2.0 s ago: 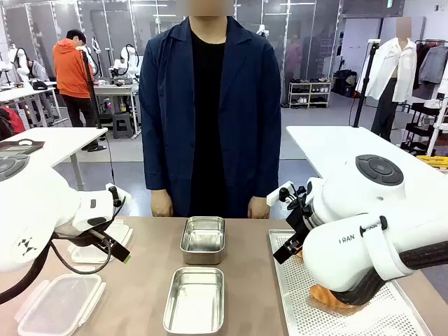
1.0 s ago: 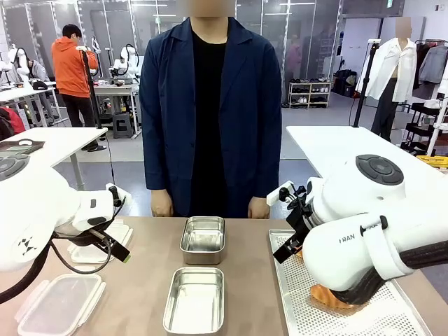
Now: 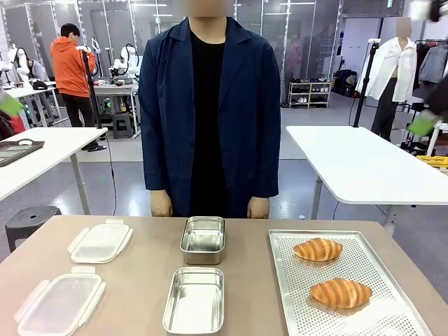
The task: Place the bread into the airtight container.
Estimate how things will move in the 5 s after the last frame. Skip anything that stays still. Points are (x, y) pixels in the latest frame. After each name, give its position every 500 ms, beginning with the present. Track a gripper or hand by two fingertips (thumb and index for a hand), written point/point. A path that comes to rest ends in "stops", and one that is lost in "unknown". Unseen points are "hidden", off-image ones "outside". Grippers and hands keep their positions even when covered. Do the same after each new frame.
robot's left gripper: (23, 117)/(1, 111) outside stops
robot's right gripper: (446, 121)/(416, 130) outside outside outside outside (392, 195)/(411, 228) (363, 238)/(376, 269) (351, 255)/(360, 285) (344, 263)/(352, 293) (339, 272)/(346, 301) (337, 277)/(343, 303)

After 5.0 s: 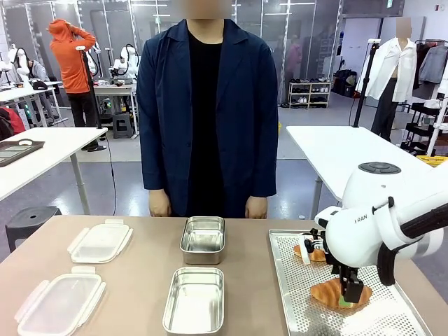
large croissant: (341, 293) (341, 293) (343, 292) (339, 265) (271, 255) (220, 259) (205, 265) (208, 265) (211, 266) (200, 281) (192, 286)
robot's right gripper: (337, 277)/(343, 303) (339, 288)/(342, 300) (343, 289)/(344, 297) (336, 261)/(337, 268) (273, 247)/(272, 255) (211, 256)/(207, 263) (202, 262)/(198, 269) (201, 261)/(197, 269) (210, 262)/(204, 268) (199, 277)/(190, 279) (194, 283)/(183, 283)

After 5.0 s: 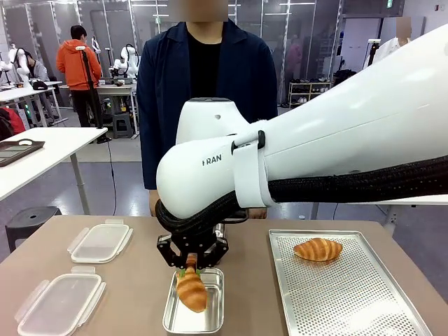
large croissant: (192, 286) (195, 311) (196, 310) stops
hand on the left: (169, 215)/(164, 219) (170, 215)/(165, 219) (171, 215)/(165, 219) (171, 215)/(165, 219) (172, 215)/(166, 219) (173, 214)/(167, 219) (174, 213)/(169, 219) (161, 227)/(153, 231) (139, 249)/(125, 253) (116, 272)/(97, 275) (102, 274)/(77, 278)
hand on the right: (246, 216)/(251, 220) (246, 216)/(252, 220) (246, 216)/(252, 220) (247, 216)/(252, 220) (248, 216)/(253, 220) (249, 216)/(255, 220) (250, 216)/(256, 220) (240, 213)/(244, 219) (223, 209)/(223, 216) (206, 205)/(203, 214) (204, 216)/(199, 227)
robot's right gripper: (194, 283)/(183, 283) (199, 309)/(189, 308) (205, 305)/(185, 304) (208, 299)/(178, 297) (212, 299)/(178, 296) (212, 299)/(178, 296) (212, 299)/(178, 296) (213, 294)/(179, 292) (237, 236)/(198, 237) (308, 182)/(269, 188) (361, 204)/(336, 216)

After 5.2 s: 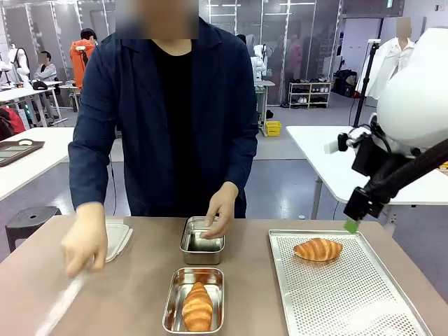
large translucent plastic lid: (63, 302) (187, 263) (194, 299) stops
hand on the left: (98, 269)/(71, 275) (161, 251)/(147, 267) (173, 292)/(153, 308) (186, 305)/(164, 328) (198, 313)/(193, 327) (185, 273)/(181, 285) (171, 233)/(169, 242) (177, 210)/(175, 217) (204, 211)/(200, 217) (201, 211)/(197, 216) (194, 211)/(191, 216)
hand on the right: (207, 225)/(202, 236) (217, 256)/(228, 272) (216, 291)/(236, 309) (212, 290)/(224, 320) (201, 257)/(198, 283) (225, 231)/(224, 250) (248, 205)/(250, 216) (258, 197)/(262, 203) (252, 214)/(257, 218) (260, 214)/(266, 219) (266, 214)/(270, 219)
robot's right gripper: (373, 217)/(350, 229) (372, 214)/(349, 227) (421, 195)/(415, 210) outside outside outside outside outside outside (390, 189)/(407, 215) (356, 207)/(368, 231)

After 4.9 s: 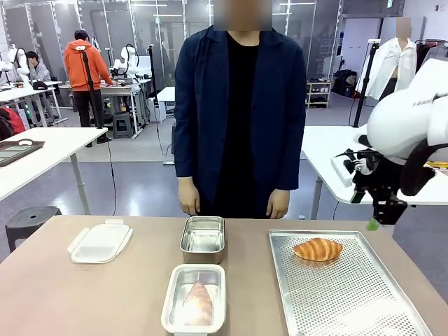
small croissant: (318, 249) (318, 249) (318, 249) (318, 249) (318, 249) (318, 249) (318, 249) (318, 248) (317, 236) (297, 211) (239, 213)
hand on the left: (198, 211)/(194, 216) (185, 210)/(183, 217) (183, 211)/(180, 217) (177, 210)/(175, 215) stops
hand on the right: (267, 214)/(272, 219) (260, 213)/(263, 219) (252, 211)/(255, 218) stops
robot's right gripper: (356, 204)/(370, 229) (354, 206)/(366, 230) (354, 205)/(366, 229) (336, 222)/(348, 244) (322, 228)/(332, 248) (316, 228)/(324, 247) (316, 243)/(321, 255) (316, 245)/(320, 255) (319, 236)/(321, 240) (301, 208)/(301, 211) (238, 211)/(237, 214)

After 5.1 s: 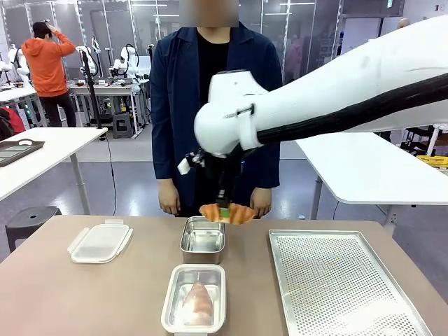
small croissant: (227, 213) (207, 216) (208, 215) (208, 216) (207, 224) (204, 229) (205, 234) (206, 237) (207, 240) stops
robot's right gripper: (228, 212)/(227, 215) (207, 216)/(205, 219) (207, 216)/(205, 219) (209, 214)/(206, 216) (203, 222)/(198, 223) (206, 226)/(201, 227) (210, 231)/(199, 231) (219, 228)/(194, 228) stops

